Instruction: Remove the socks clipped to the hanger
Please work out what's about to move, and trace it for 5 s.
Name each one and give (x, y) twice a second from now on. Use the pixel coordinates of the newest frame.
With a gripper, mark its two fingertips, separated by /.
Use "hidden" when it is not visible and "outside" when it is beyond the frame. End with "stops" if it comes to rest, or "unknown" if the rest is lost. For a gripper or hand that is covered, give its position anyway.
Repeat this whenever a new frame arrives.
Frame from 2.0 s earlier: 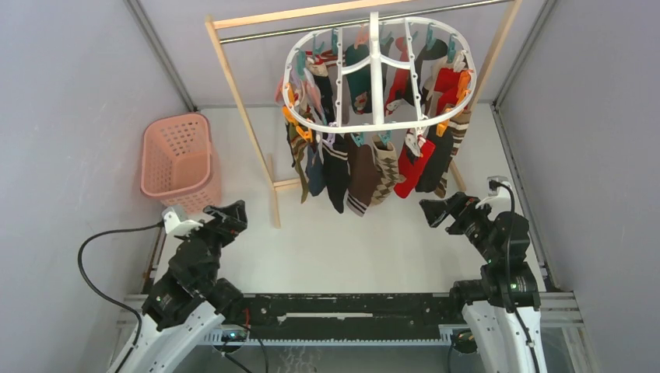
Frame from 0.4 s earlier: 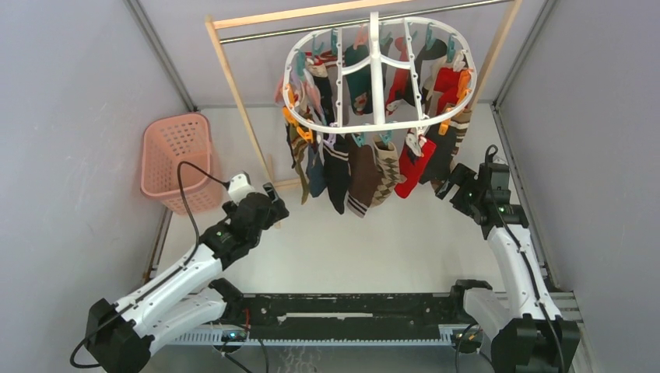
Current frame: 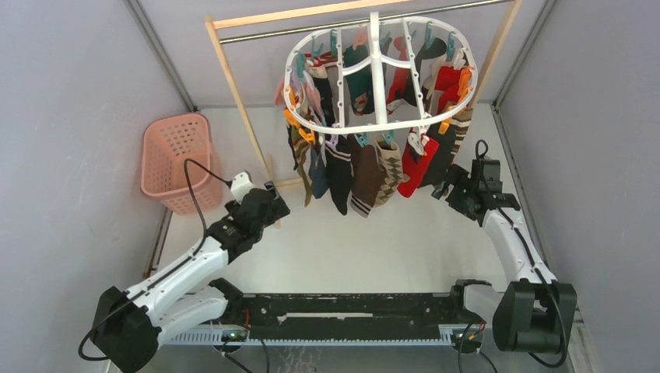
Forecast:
wooden drying rack: (363, 111) (363, 111) (363, 111) (363, 110) (362, 106) (362, 102) (363, 96) (366, 92) stops
white round clip hanger: (379, 77) (379, 77) (379, 77) (379, 77) (377, 73) (374, 68) (373, 60) (375, 47) stops
navy blue sock: (318, 172) (318, 173) (320, 174) (323, 175) (322, 170) (322, 165) (322, 157) (327, 141) (326, 143) (321, 148) (329, 144)
black sock with white stripes: (339, 176) (340, 176) (342, 177) (343, 177) (343, 171) (343, 165) (343, 159) (348, 143) (347, 142) (343, 150) (350, 142)
robot's left gripper: (256, 215)/(282, 202) (263, 218)/(285, 208) (269, 222)/(285, 215) (273, 219)/(278, 216) (272, 209)/(276, 207) (270, 200)/(274, 198) (271, 190)/(275, 189) (269, 178)/(273, 176) (269, 176)/(274, 175) (245, 176)/(270, 164) (220, 171)/(247, 156)
robot's right gripper: (434, 194)/(457, 208) (436, 196)/(457, 209) (462, 190)/(480, 206) (461, 193)/(477, 208) (459, 195)/(472, 208) (456, 186)/(466, 194) (455, 181)/(460, 185) (453, 177)/(457, 180) (450, 176)/(455, 180) (441, 189)/(455, 199) (425, 189)/(441, 197)

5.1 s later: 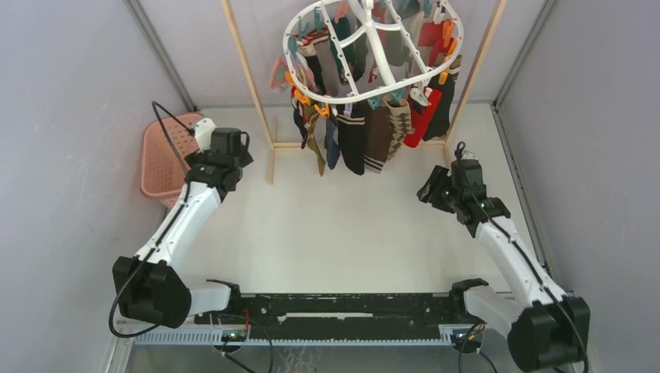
pink plastic basket: (181, 163) (182, 162) (187, 161) (201, 172) (218, 184) (272, 205) (334, 218) (364, 224) (373, 226) stops
navy blue sock: (331, 143) (327, 149) (333, 144) (332, 146) (332, 147) (337, 147) (340, 143) (343, 147) (346, 150) (351, 148) (355, 146)
black sock with white stripes: (352, 140) (347, 148) (353, 142) (352, 145) (351, 147) (356, 143) (361, 142) (362, 145) (366, 147) (370, 145) (373, 144)
robot's left gripper: (210, 173)/(236, 157) (202, 174)/(227, 157) (210, 171)/(224, 162) (220, 171)/(220, 171) (250, 186)/(251, 186) (301, 226)/(302, 226) (348, 253)/(349, 253) (370, 265)/(371, 268) (358, 249)/(372, 268) (318, 235)/(343, 250) (301, 227)/(318, 228)
robot's right gripper: (420, 193)/(435, 199) (407, 213)/(423, 216) (401, 222)/(417, 223) (401, 225)/(417, 227) (407, 221)/(422, 222) (414, 217)/(430, 218) (423, 213)/(440, 215) (431, 208)/(449, 211) (435, 198)/(454, 203) (418, 192)/(433, 196) (414, 205)/(423, 207)

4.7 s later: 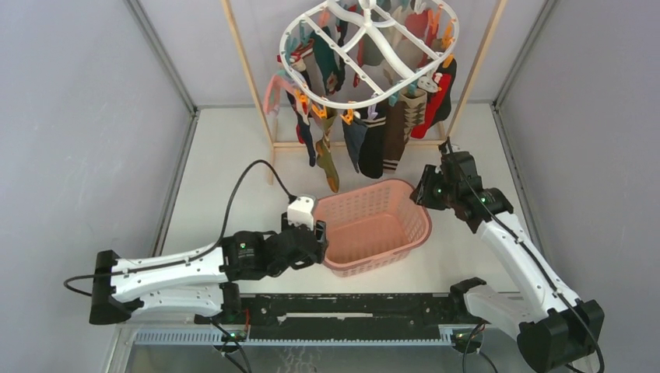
navy blue sock: (354, 146) (356, 146) (358, 146) (356, 147) (354, 147) (352, 148) (350, 152) (347, 160) (346, 167) (347, 168) (342, 159)
robot's left gripper: (307, 237)/(326, 242) (300, 226)/(317, 227) (275, 228)/(305, 230) (274, 227)/(304, 229) (276, 225)/(306, 229) (275, 225)/(304, 228) (281, 220)/(311, 224) (299, 208)/(328, 215) (314, 201)/(342, 211) (329, 203)/(330, 203) (322, 200)/(322, 200)
robot's right gripper: (413, 196)/(422, 198) (417, 210)/(432, 212) (411, 171)/(428, 172) (359, 159)/(375, 157) (343, 163)/(356, 160) (343, 154)/(346, 154) (349, 155)/(349, 155) (349, 172)/(349, 172) (336, 190)/(336, 190) (336, 194)/(336, 194) (349, 187)/(352, 186)

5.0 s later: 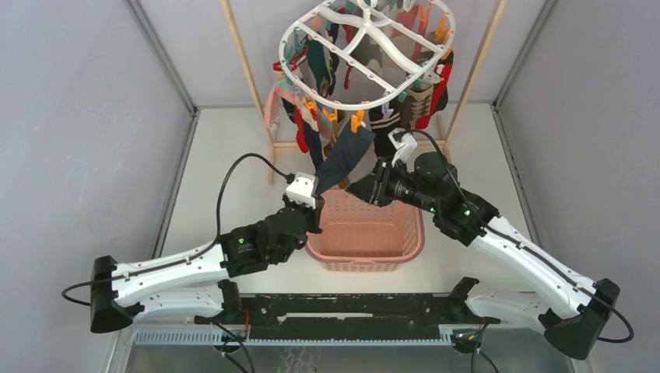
navy blue sock: (342, 159) (341, 159) (335, 161) (328, 163) (324, 162) (320, 162) (316, 162) (314, 162) (313, 162) (313, 162) (311, 187)
black sock with white stripes: (385, 139) (376, 143) (367, 144) (359, 145) (355, 147) (351, 147) stops
robot's right gripper: (348, 187)/(351, 186) (366, 175)/(375, 173) (354, 134)/(366, 128) (332, 137)/(348, 130) (326, 128)/(343, 122) (315, 124)/(333, 117) (312, 123)/(330, 117) (311, 114)/(329, 109) (312, 112)/(328, 108) (311, 110)/(327, 106) (317, 107)/(324, 105)

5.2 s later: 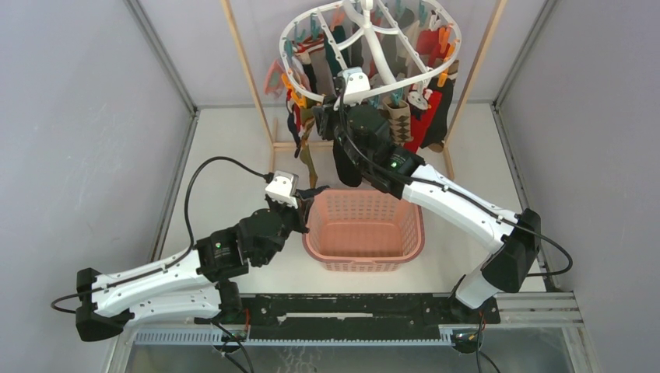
navy blue sock: (310, 198) (311, 197) (325, 201) (341, 211) (346, 234) stops
black sock with white stripes: (349, 145) (352, 144) (354, 145) (355, 145) (357, 146) (358, 146) (358, 147) (359, 147) (361, 143) stops
robot's left gripper: (312, 197)/(312, 197) (313, 199)/(313, 199) (320, 184)/(320, 184) (341, 199)/(341, 199) (345, 220)/(352, 224) (336, 216)/(363, 230) (313, 206)/(344, 217) (305, 207)/(335, 218) stops
robot's right gripper: (318, 106)/(324, 105) (323, 119)/(341, 115) (371, 149)/(389, 145) (391, 176)/(408, 173) (391, 196)/(408, 194) (389, 198)/(405, 195) (374, 172)/(392, 168) (357, 145)/(374, 142) (351, 148)/(367, 145) (349, 146)/(375, 140) (355, 149)/(357, 149)

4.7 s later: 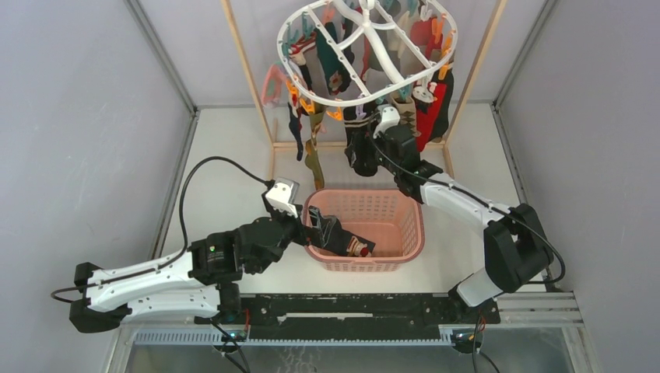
black sock with white stripes: (361, 141) (360, 141) (362, 148) (357, 157) (353, 167) (352, 168) (350, 168) (346, 168) stops
robot's left gripper: (303, 206)/(333, 216) (301, 206)/(332, 216) (304, 207)/(334, 218) (315, 205)/(344, 217) (322, 204)/(352, 217) (329, 202)/(350, 210) (333, 199)/(337, 200) (342, 201)/(346, 203) (348, 207)/(351, 209) (351, 211)/(354, 212) (351, 215)/(353, 217)
robot's right gripper: (348, 149)/(373, 144) (354, 148)/(354, 148) (349, 157)/(349, 157) (340, 186)/(340, 186) (334, 189)/(334, 189) (335, 194)/(335, 194) (337, 196)/(342, 196) (359, 183)/(369, 181) (367, 180)/(377, 176) (372, 178)/(382, 175) (373, 179)/(384, 175)

